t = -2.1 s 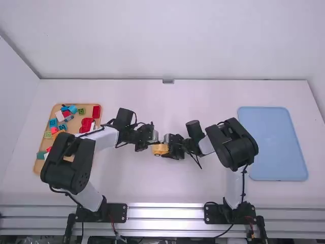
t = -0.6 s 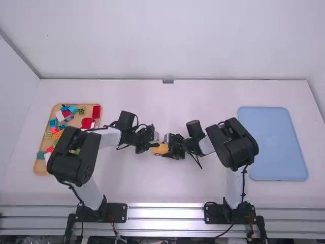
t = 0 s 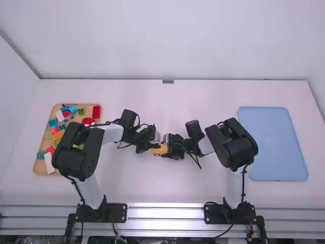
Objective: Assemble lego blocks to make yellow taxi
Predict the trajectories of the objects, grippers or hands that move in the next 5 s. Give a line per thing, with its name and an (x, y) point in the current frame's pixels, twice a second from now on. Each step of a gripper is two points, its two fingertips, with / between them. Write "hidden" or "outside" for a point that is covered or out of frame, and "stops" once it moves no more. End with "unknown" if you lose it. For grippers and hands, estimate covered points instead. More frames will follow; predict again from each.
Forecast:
robot's left gripper: (159, 147)/(159, 147) (150, 114)/(153, 133) (128, 104)/(140, 118) (90, 102)/(111, 105) (65, 109)/(88, 103) (45, 123)/(66, 109) (34, 128)/(53, 111) (40, 122)/(58, 109) (48, 135)/(64, 121) (58, 140)/(65, 123) (62, 137)/(59, 123)
robot's right gripper: (162, 155)/(162, 144) (161, 153)/(162, 142) (165, 155)/(166, 137) (172, 133)/(175, 113) (150, 122)/(152, 99) (137, 119)/(140, 97) (138, 120)/(142, 100) (139, 121)/(143, 101) stops

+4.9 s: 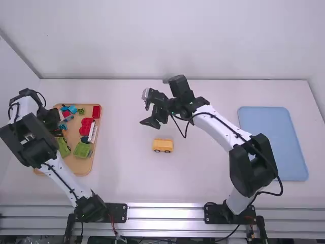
green lego car base with wheels: (62, 147) (62, 148) (63, 151) (64, 154) (66, 156) (68, 160) stops
small blue lego brick: (63, 127) (63, 127) (64, 129) (64, 130) (65, 131) (68, 131) (68, 131) (69, 131) (69, 131) (69, 131) hidden
robot's left gripper: (61, 136)/(59, 122) (63, 138)/(60, 126) (65, 139)/(62, 128) (63, 142)/(58, 126) (62, 147)/(60, 131) (63, 147)/(62, 131) (63, 143)/(63, 135) (65, 143)/(64, 137) (63, 140)/(63, 136) (57, 136)/(57, 131) (81, 107)/(84, 104)
robot's right gripper: (141, 122)/(145, 102) (141, 122)/(145, 102) (141, 122)/(145, 102) (141, 123)/(145, 102) (141, 123)/(145, 102) (142, 123)/(145, 103) (142, 123)/(146, 103) (142, 124)/(146, 104) (142, 124)/(146, 104) (143, 123)/(147, 103) (148, 113)/(152, 94)

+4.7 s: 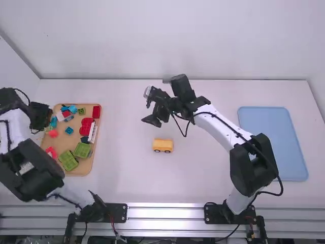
yellow lego roof block: hidden (132, 105) (140, 108) (144, 111) (144, 111) (145, 111) (154, 116) (157, 124) (143, 139) (142, 145) (142, 146)
robot's left gripper: (50, 120)/(51, 114) (107, 104)/(110, 103) (147, 113)/(148, 117) (148, 114)/(149, 119) (148, 113)/(149, 118) (147, 108)/(150, 124) (138, 107)/(148, 120) (99, 101)/(122, 105) (64, 123)/(90, 116) (57, 124)/(81, 115) (64, 117)/(87, 110)
robot's right gripper: (142, 120)/(148, 100) (152, 112)/(154, 94) (156, 116)/(152, 101) (146, 118)/(143, 106) (142, 115)/(141, 109) (142, 110)/(141, 105) (165, 104)/(169, 101) (153, 126)/(156, 122) (139, 141)/(140, 136) (139, 149)/(139, 144) (138, 152)/(140, 134)

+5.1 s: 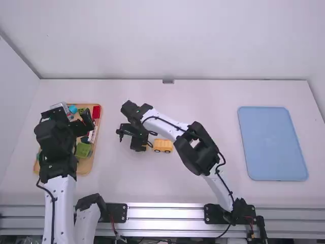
robot's left gripper: (65, 117)/(88, 110) (90, 108)/(108, 113) (118, 114)/(127, 130) (138, 134)/(137, 154) (142, 136)/(140, 153) (142, 135)/(142, 152) (141, 137)/(142, 155) (142, 141)/(142, 152) (142, 145)/(143, 150) (140, 143)/(140, 148) (141, 136)/(141, 142)
robot's right gripper: (137, 149)/(140, 132) (145, 113)/(155, 93) (169, 123)/(180, 106) (170, 125)/(180, 108) (169, 126)/(178, 109) (168, 126)/(178, 109) (169, 127)/(178, 109) (169, 127)/(178, 109) (169, 127)/(178, 109) (172, 128)/(182, 111) (173, 149)/(178, 128)

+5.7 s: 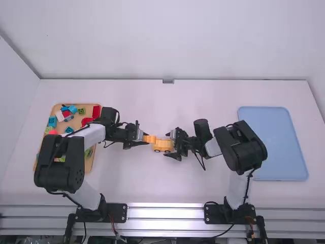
yellow lego roof block: (149, 139) (151, 139) (154, 139) (155, 139) (155, 139) (155, 139) (157, 141) (160, 142) stops
robot's left gripper: (149, 137)/(149, 143) (153, 138)/(153, 144) (155, 138)/(154, 144) (155, 137)/(155, 143) (155, 137)/(155, 143) (155, 137)/(155, 143) (156, 137)/(155, 143) (161, 140)/(160, 146) stops
robot's right gripper: (164, 154)/(166, 135) (161, 154)/(163, 136) (163, 152)/(166, 136) (162, 153)/(164, 137) (161, 154)/(162, 138) (163, 155)/(164, 142) stops

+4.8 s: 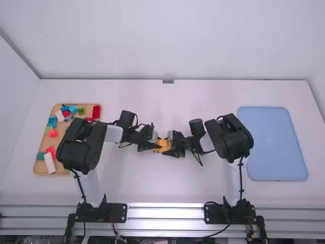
yellow lego car body with wheels: (162, 146) (162, 146) (163, 145) (163, 145) (162, 145) (173, 142) (218, 133) (264, 125) hidden hidden hidden
yellow lego roof block: (161, 143) (161, 143) (162, 142) (162, 142) (161, 142) (172, 138) (218, 130) (263, 121) hidden hidden hidden
robot's left gripper: (162, 141)/(161, 147) (162, 141)/(162, 147) (163, 141)/(163, 147) (164, 140)/(163, 146) (160, 137)/(159, 151) (140, 115)/(144, 135) (125, 110)/(136, 124) (124, 110)/(136, 124) (110, 111)/(128, 117) (101, 101)/(125, 107) (89, 104)/(113, 107)
robot's right gripper: (162, 152)/(162, 141) (163, 152)/(163, 141) (163, 151)/(163, 141) (163, 151)/(164, 140) (162, 151)/(162, 140) (168, 144)/(170, 134) (224, 118)/(235, 112) (257, 127)/(269, 128) (255, 127)/(275, 130) (233, 114)/(255, 109) (224, 107)/(246, 100)

